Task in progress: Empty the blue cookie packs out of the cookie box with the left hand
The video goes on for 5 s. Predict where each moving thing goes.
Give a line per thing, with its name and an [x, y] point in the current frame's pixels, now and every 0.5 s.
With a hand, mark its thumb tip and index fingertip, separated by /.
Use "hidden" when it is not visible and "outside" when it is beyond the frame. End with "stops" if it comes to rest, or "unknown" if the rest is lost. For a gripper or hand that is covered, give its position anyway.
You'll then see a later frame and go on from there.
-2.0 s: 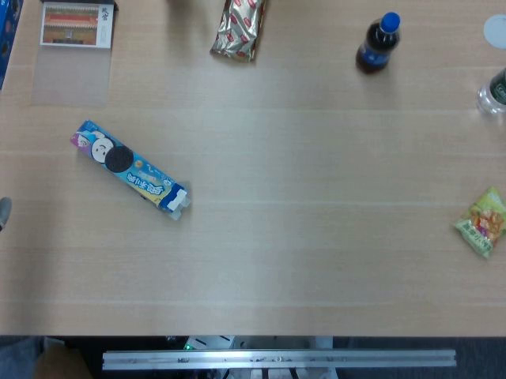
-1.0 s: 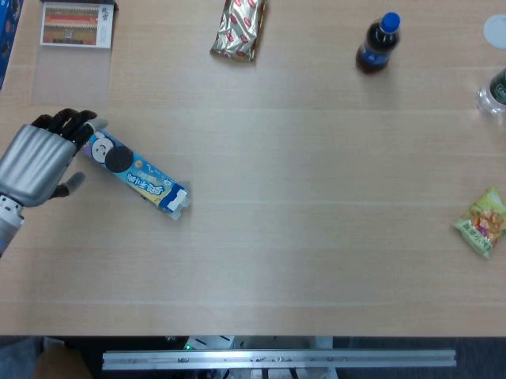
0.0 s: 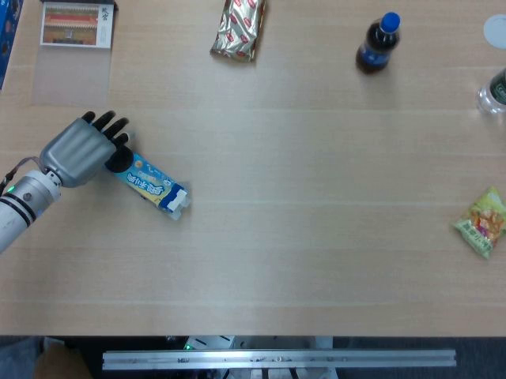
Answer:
light blue cookie box: [130, 168] [130, 168] [126, 166] [130, 164] [135, 164] [144, 170] [138, 162] [115, 146] [89, 138] [71, 140] [54, 141]
dark blue cookie pack: hidden hidden hidden hidden hidden hidden [183, 172] [184, 164] [186, 158] stops
left robot hand: [105, 164]/[131, 136] [100, 163]/[121, 134] [96, 161]/[113, 137] [101, 161]/[119, 134] [106, 162]/[124, 134] [116, 167]/[133, 136] [116, 164]/[132, 134] [96, 151]/[111, 121] [70, 146]/[83, 114] [52, 149]/[66, 116] [37, 151]/[49, 117]

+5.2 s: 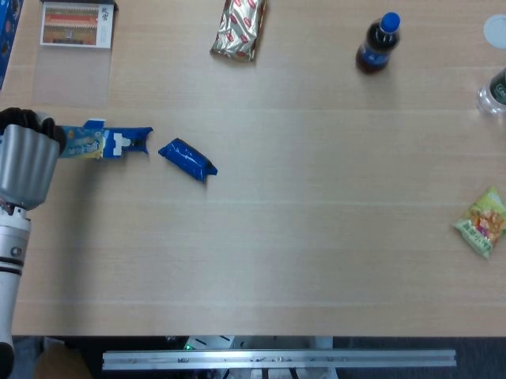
light blue cookie box: [47, 141] [43, 157] [103, 189] [137, 196] [163, 196] [169, 190] [167, 193] [161, 204] [127, 213] [112, 214] [112, 214]
dark blue cookie pack with black stripe: [120, 141] [119, 143] [126, 135] stops
left robot hand: [32, 152]/[43, 118] [28, 168]/[39, 133] [88, 197]/[97, 162] [119, 205]/[127, 169] [129, 209]/[151, 162] [139, 201]/[154, 151] [143, 200]/[154, 144] [142, 205]/[155, 131] [128, 197]/[145, 121] [115, 186]/[128, 112] [44, 196]/[42, 123]

